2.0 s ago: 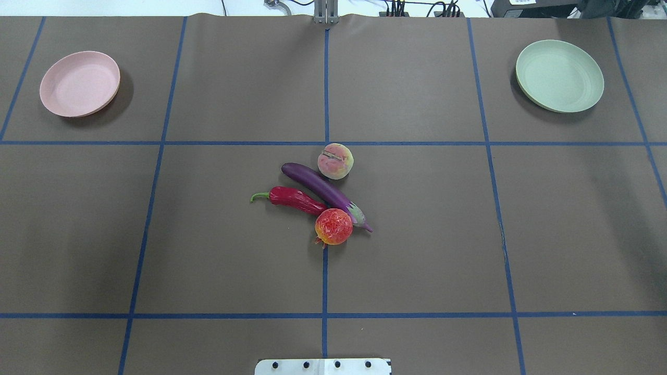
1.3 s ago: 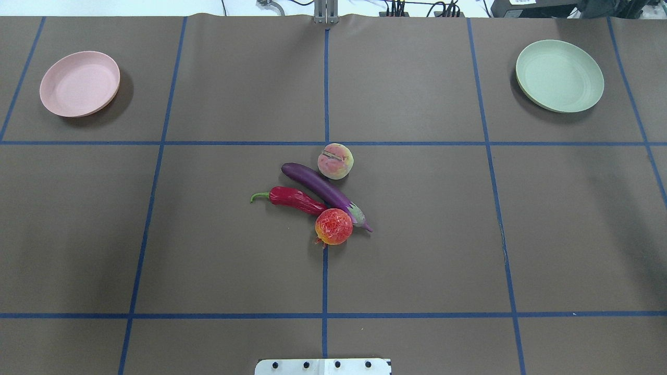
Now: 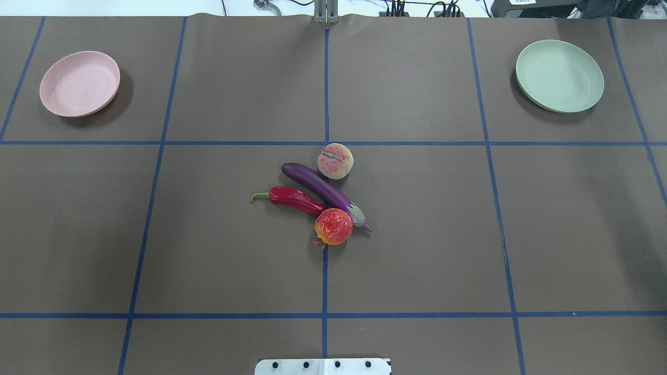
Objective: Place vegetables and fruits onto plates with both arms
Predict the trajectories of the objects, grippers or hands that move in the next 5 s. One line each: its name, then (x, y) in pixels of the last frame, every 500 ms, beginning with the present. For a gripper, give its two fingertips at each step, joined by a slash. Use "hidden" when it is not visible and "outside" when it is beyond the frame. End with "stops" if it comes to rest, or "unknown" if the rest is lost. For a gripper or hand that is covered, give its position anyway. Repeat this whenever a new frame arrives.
red chili pepper: (293, 199) (293, 199) (293, 199) (293, 199) (293, 199) (293, 199) (293, 199) (277, 188) (252, 170) (202, 147) (108, 107)
robot's left gripper: outside (8, 136)/(50, 128) (125, 154)/(165, 134) (222, 179)/(255, 152) (265, 196)/(287, 165) (273, 209)/(291, 177) (275, 215)/(292, 185) (277, 213)/(289, 191) (275, 193)/(283, 181) (194, 145)/(206, 136) (94, 101)/(109, 96)
robot's right gripper: outside outside outside (641, 142)/outside (633, 138)/(665, 134) (628, 136)/(661, 131) (627, 134)/(660, 130) (627, 134)/(660, 130) (622, 128)/(655, 124) (575, 105)/(611, 103) (509, 107)/(547, 108)

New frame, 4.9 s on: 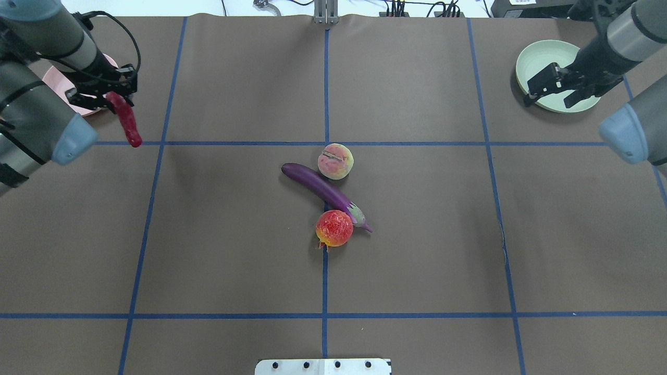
red chili pepper: (122, 115) (70, 88) (64, 88) (69, 86) stops
peach: (336, 160) (336, 160) (336, 160) (336, 160) (336, 160) (336, 160) (336, 160) (335, 160) (333, 160) (354, 137) (388, 101)
robot's left gripper: (118, 112)/(132, 105) (63, 81)/(79, 78) (55, 81)/(70, 78) (50, 79)/(70, 74) (39, 67)/(78, 58) (41, 63)/(80, 54) (43, 60)/(82, 51) (44, 59)/(83, 50) (46, 56)/(84, 47) (63, 48)/(100, 36) (127, 62)/(158, 40)
robot's right gripper: (526, 104)/(563, 105) (462, 122)/(502, 124) (417, 140)/(458, 144) (387, 154)/(427, 158) (346, 154)/(383, 165) (328, 142)/(359, 165) (322, 143)/(351, 167) (320, 145)/(349, 169) (321, 147)/(347, 168) (326, 134)/(350, 154) (372, 92)/(398, 109)

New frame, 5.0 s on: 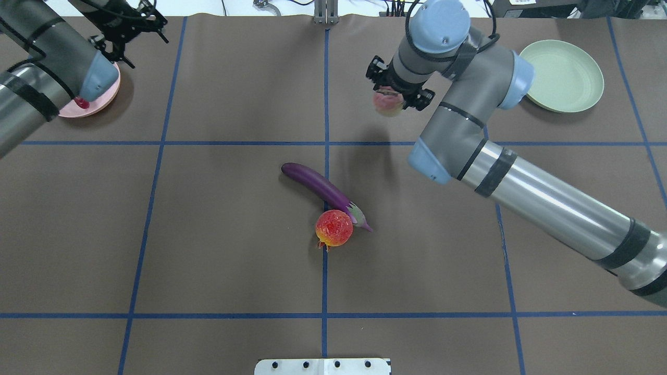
peach: (390, 99) (478, 68) (553, 55) (565, 74) (569, 82) stops
purple eggplant: (326, 193) (326, 193) (326, 193) (326, 193) (326, 193) (320, 171) (314, 149) (258, 107) (160, 71) (103, 70) (93, 75)
robot's left gripper: (132, 65)/(163, 43) (205, 103)/(232, 77) (261, 141)/(285, 113) (288, 181)/(311, 153) (297, 195)/(320, 167) (305, 192)/(321, 173) (304, 160)/(313, 149) (247, 97)/(258, 87) (137, 49)/(151, 43) (82, 54)/(96, 50) (78, 65)/(99, 58)
robot's right gripper: (377, 89)/(403, 106) (464, 46)/(493, 57) (537, 49)/(569, 55) (550, 68)/(580, 74) (552, 66)/(589, 74) (556, 56)/(593, 65) (554, 51)/(591, 59) (530, 47)/(568, 56) (476, 65)/(514, 81) (453, 78)/(491, 95) (447, 85)/(486, 101)

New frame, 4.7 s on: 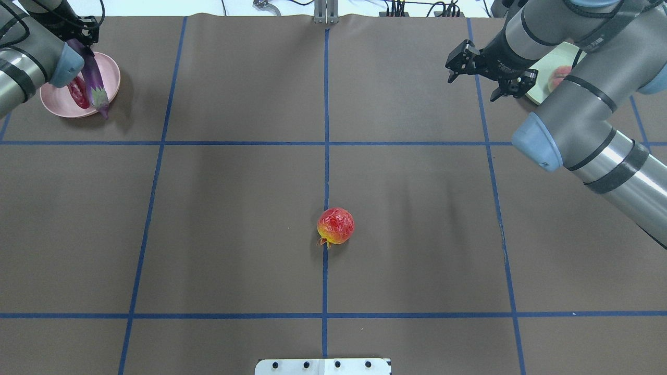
red pomegranate: (336, 226) (336, 226) (336, 226) (336, 226) (336, 226) (336, 226) (338, 217) (374, 160) (426, 113) (477, 87) (527, 61)
robot's left gripper: (78, 59)/(92, 55) (74, 65)/(106, 56) (83, 57)/(119, 46) (88, 54)/(124, 42) (88, 55)/(124, 42) (87, 54)/(124, 42) (86, 55)/(123, 43) (88, 53)/(125, 40) (95, 48)/(131, 33) (101, 49)/(137, 33) (105, 50)/(141, 34)
robot's right gripper: (451, 81)/(489, 97) (438, 93)/(477, 110) (387, 148)/(424, 169) (345, 202)/(378, 228) (325, 216)/(354, 245) (318, 215)/(345, 244) (319, 211)/(341, 234) (353, 160)/(375, 180) (440, 82)/(465, 96) (516, 50)/(544, 58) (533, 51)/(561, 57)

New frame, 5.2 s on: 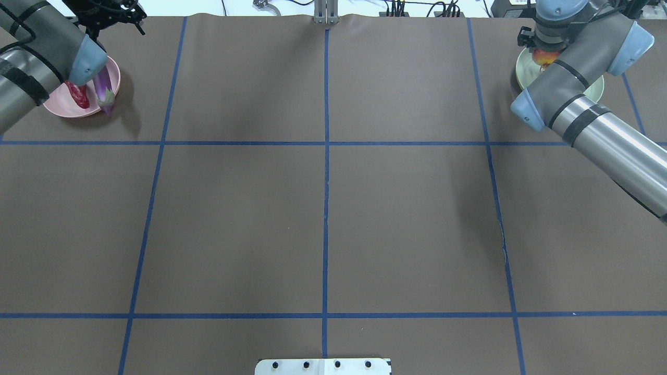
red pomegranate: (547, 51) (534, 61) stops
robot's left gripper: (106, 50)/(141, 34) (106, 50)/(142, 33) (93, 64)/(131, 49) (56, 91)/(97, 85) (7, 96)/(49, 101) outside outside outside outside outside outside
robot's right gripper: (533, 50)/(565, 56) (543, 40)/(582, 44) (574, 38)/(616, 40) (599, 58)/(643, 59) (632, 88)/outside (647, 112)/outside (663, 120)/outside outside outside outside outside

